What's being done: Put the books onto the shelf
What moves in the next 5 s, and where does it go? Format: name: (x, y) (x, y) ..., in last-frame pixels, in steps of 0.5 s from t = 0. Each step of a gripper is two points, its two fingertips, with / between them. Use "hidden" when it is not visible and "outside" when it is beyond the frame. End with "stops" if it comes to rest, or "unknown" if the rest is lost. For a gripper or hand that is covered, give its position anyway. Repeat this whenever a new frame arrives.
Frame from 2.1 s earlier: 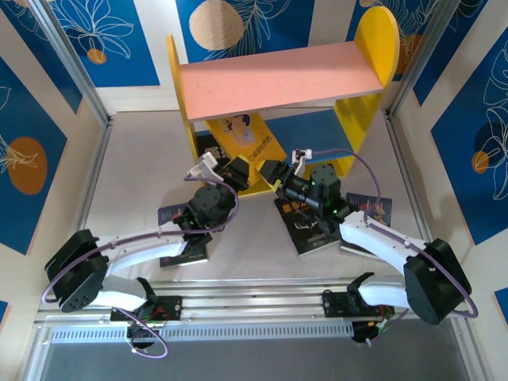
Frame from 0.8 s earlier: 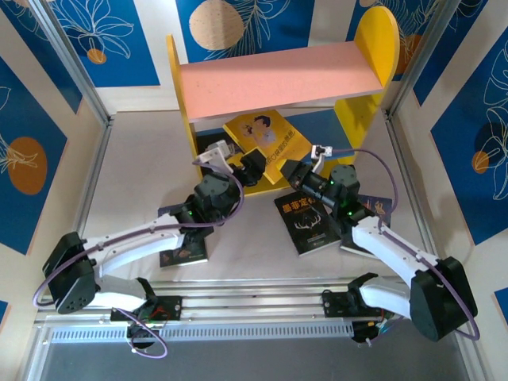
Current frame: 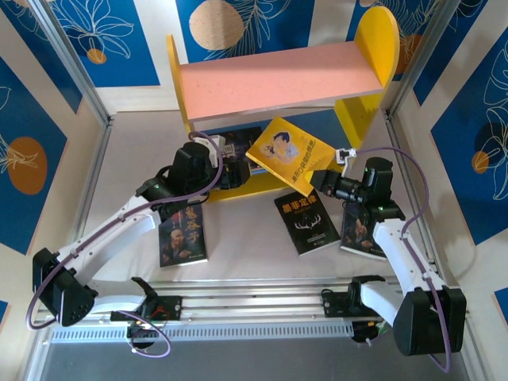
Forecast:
yellow book: (291, 154) (283, 164) (278, 168) (273, 173) (267, 175) (262, 171) (257, 166) (257, 163) (258, 160) (257, 156) (255, 151)
robot's left gripper: (228, 169)/(248, 168) (232, 176)/(251, 175) (235, 175)/(250, 174) (240, 173)/(244, 173) (236, 179)/(239, 178) (231, 172)/(234, 171) (230, 171)/(232, 171) (231, 168)/(233, 168) (231, 168)/(233, 167) (221, 174)/(228, 171) (202, 185)/(211, 182)
robot's right gripper: (306, 174)/(307, 175) (302, 183)/(303, 183) (293, 190)/(294, 190) (291, 190)/(292, 190) (288, 184)/(293, 185) (288, 174)/(297, 179) (286, 178)/(295, 185) (283, 174)/(286, 179) (286, 171)/(287, 172) (290, 165)/(291, 166) (289, 159)/(290, 159)

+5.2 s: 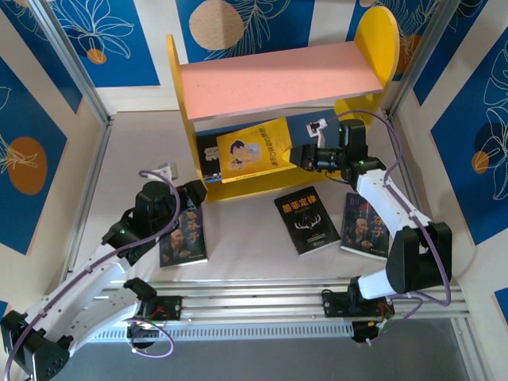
yellow book: (255, 149) (246, 146) (237, 144) (234, 144) stops
robot's left gripper: (193, 186)/(203, 183) (190, 187)/(201, 184) (186, 186)/(198, 183) (185, 187)/(197, 184) (185, 187)/(196, 184) (183, 186)/(195, 183) stops
robot's right gripper: (283, 156)/(284, 157) (270, 147)/(271, 147) (263, 146)/(264, 147) (258, 145)/(259, 145) (257, 145)/(258, 145) (256, 146)/(258, 146) (255, 148)/(259, 148) (253, 148)/(261, 148) (253, 148)/(264, 149) (258, 146)/(270, 147) (259, 146)/(270, 147)

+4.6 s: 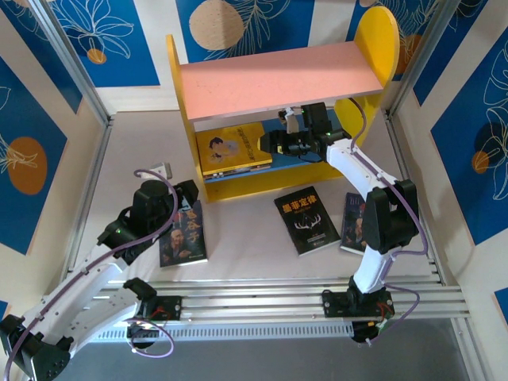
dark blue book with portrait: (183, 234) (183, 234) (183, 234) (183, 234) (183, 234) (183, 234) (183, 234) (184, 235) (187, 235) (191, 236) (222, 236)
robot's left gripper: (180, 186)/(192, 182) (180, 186)/(192, 182) (180, 186)/(192, 182) (180, 186)/(192, 182) (180, 186)/(191, 182) (180, 187)/(192, 184) (174, 197)/(189, 194) (174, 220)/(190, 216) (181, 232)/(197, 229) (189, 234)/(205, 233) (223, 232)/(238, 232)
robot's right gripper: (258, 146)/(270, 147) (259, 146)/(270, 147) (258, 147)/(268, 148) (256, 147)/(267, 148) (256, 148)/(267, 148) (258, 147)/(270, 148) (280, 150)/(292, 151) (280, 187)/(293, 187) (275, 205)/(288, 204) (273, 212)/(286, 212) (272, 214)/(286, 214)

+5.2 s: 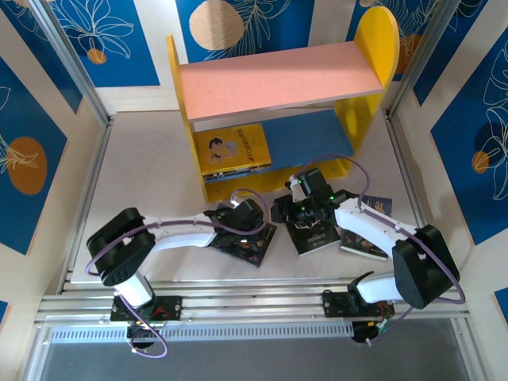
robot's left gripper: (245, 231)/(260, 231) (241, 223)/(257, 223) (217, 248)/(233, 247) (217, 248)/(233, 246) (220, 239)/(237, 237) (221, 223)/(236, 222) (217, 225)/(233, 223) (215, 236)/(231, 233) stops
robot's right gripper: (272, 216)/(286, 216) (268, 219)/(281, 218) (259, 216)/(272, 213) (258, 219)/(270, 216) (264, 229)/(276, 226) (264, 235)/(275, 233) (261, 225)/(275, 223) (257, 229)/(272, 224) (256, 228)/(265, 225) (254, 227)/(262, 225) (249, 227)/(255, 225)

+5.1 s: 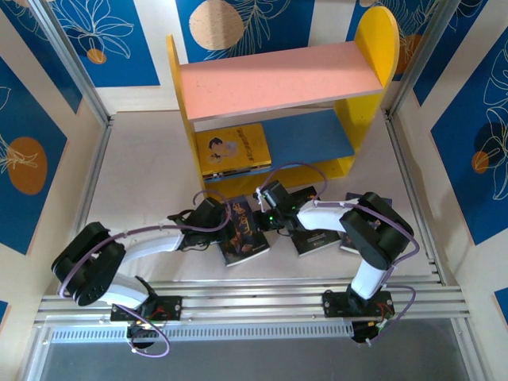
dark blue book with portrait: (239, 230) (239, 230) (237, 229) (237, 229) (235, 226) (236, 192) (241, 124) (252, 68) (262, 32) (261, 25) (258, 23)
robot's left gripper: (215, 237)/(232, 232) (215, 235)/(229, 232) (216, 230)/(226, 227) (219, 229)/(227, 226) (225, 226)/(228, 225) (226, 196)/(229, 196) (227, 124)/(230, 125) (241, 70)/(246, 70) (257, 34)/(262, 34) (253, 26)/(257, 26) (248, 28)/(252, 28)
robot's right gripper: (249, 227)/(255, 225) (249, 226)/(253, 225) (247, 227)/(251, 226) (244, 228)/(252, 226) (247, 230)/(255, 228) (269, 209)/(279, 208) (279, 174)/(291, 172) (296, 120)/(307, 117) (292, 80)/(301, 82) (287, 63)/(291, 69) (272, 63)/(272, 66)

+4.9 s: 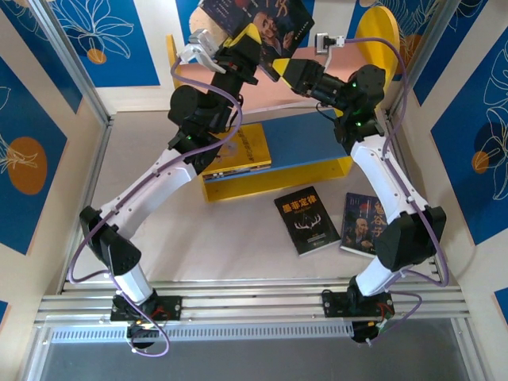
dark blue book with portrait: (259, 23) (256, 24) (261, 37) (268, 52) (275, 67) (267, 83) (260, 98) (255, 104) (249, 91) (250, 80) (249, 71)
robot's left gripper: (250, 27)/(253, 27) (245, 32)/(248, 32) (238, 49)/(248, 48) (222, 73)/(239, 74) (207, 101)/(224, 105) (215, 111)/(231, 115) (220, 112)/(224, 113) (222, 120)/(224, 120) (219, 108)/(221, 108) (221, 98)/(223, 98) (219, 90)/(221, 90)
robot's right gripper: (274, 63)/(274, 66) (272, 61)/(272, 61) (276, 64)/(275, 65) (299, 75)/(299, 75) (300, 99)/(301, 98) (291, 120)/(292, 118) (286, 127)/(287, 125) (285, 121)/(288, 120) (289, 113)/(296, 111) (287, 94)/(294, 94) (290, 80)/(291, 80)

